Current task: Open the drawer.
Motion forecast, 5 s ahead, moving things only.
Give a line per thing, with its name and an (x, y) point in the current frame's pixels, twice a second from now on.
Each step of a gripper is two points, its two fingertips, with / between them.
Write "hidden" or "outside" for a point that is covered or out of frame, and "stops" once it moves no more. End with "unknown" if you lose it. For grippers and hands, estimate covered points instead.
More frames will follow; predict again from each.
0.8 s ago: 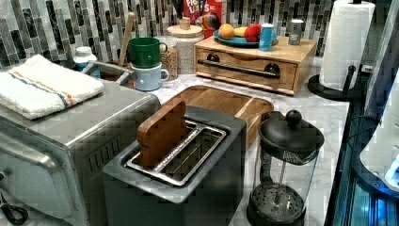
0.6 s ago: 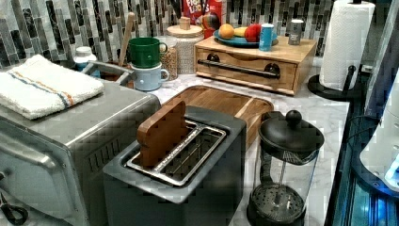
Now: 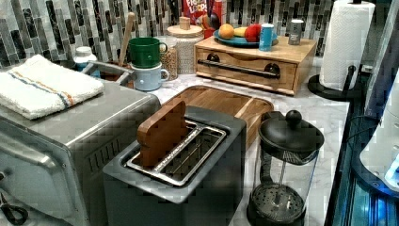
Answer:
black robot gripper: (179, 17)/(209, 15) (196, 32)/(221, 27) (213, 41)/(232, 34) (227, 41)/(242, 34) (230, 46)/(242, 37) (225, 57)/(237, 47) (222, 65)/(234, 56) (220, 68)/(232, 60) (226, 78)/(236, 68) (231, 88)/(241, 76) (228, 87)/(239, 75)

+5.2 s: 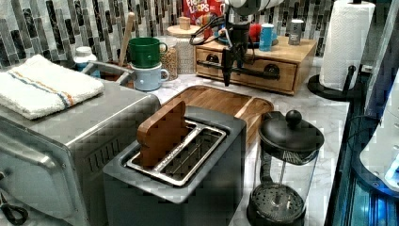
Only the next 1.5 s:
wooden drawer with black handle: (247, 67) (243, 70) (238, 75) (230, 83)
black robot gripper: (226, 87)/(239, 75) (217, 94)/(233, 84) (206, 102)/(225, 95) (191, 112)/(211, 106)

